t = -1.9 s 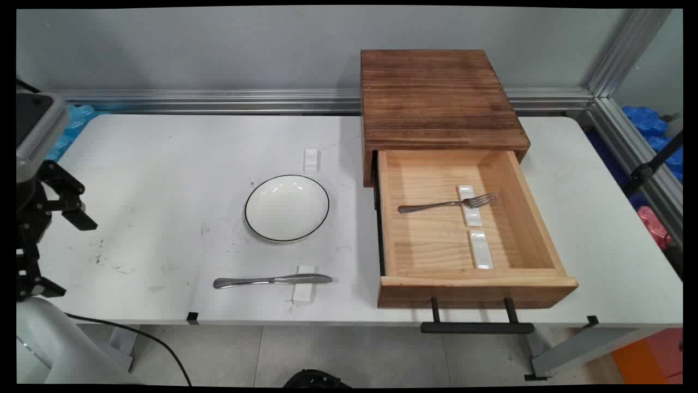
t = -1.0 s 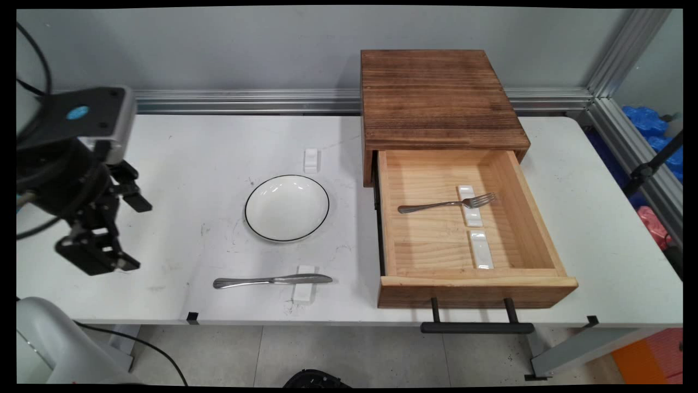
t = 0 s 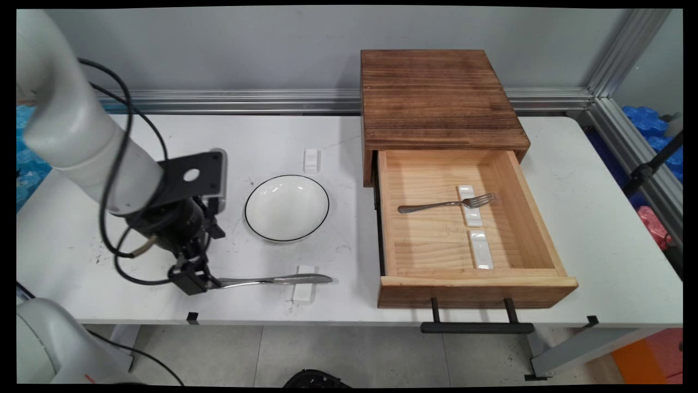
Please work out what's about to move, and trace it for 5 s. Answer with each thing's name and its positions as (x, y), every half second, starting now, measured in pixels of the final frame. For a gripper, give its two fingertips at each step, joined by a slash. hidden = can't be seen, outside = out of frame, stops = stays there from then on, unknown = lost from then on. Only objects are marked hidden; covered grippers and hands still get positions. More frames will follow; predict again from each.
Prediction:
silver table knife: (273, 281) (273, 281) (273, 281) (273, 281) (273, 281) (273, 280) (273, 277) (273, 272) (256, 258) (245, 242) (253, 222)
black robot gripper: (224, 235)/(219, 284) (242, 243)/(239, 290) (261, 251)/(258, 296) (266, 254)/(264, 298) (269, 255)/(268, 297) (271, 275)/(272, 288) (272, 272)/(273, 281) (270, 269)/(273, 275) (254, 255)/(256, 262) (244, 238)/(246, 247) (251, 218)/(254, 228)

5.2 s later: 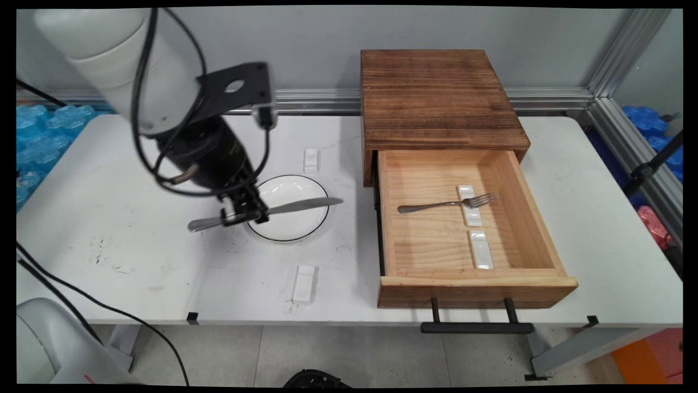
silver table knife: (265, 212) (325, 190) (390, 185) (436, 198) (465, 210) (467, 223) (470, 236) (468, 243) (460, 245) stops
black robot gripper: (262, 210)/(265, 218) (319, 188)/(322, 197) (380, 183)/(384, 193) (426, 197)/(428, 206) (457, 208)/(459, 218) (460, 220)/(462, 230) (462, 233)/(464, 242) (461, 240)/(463, 250) (456, 242)/(458, 252) (456, 241)/(457, 251) (460, 233)/(464, 256)

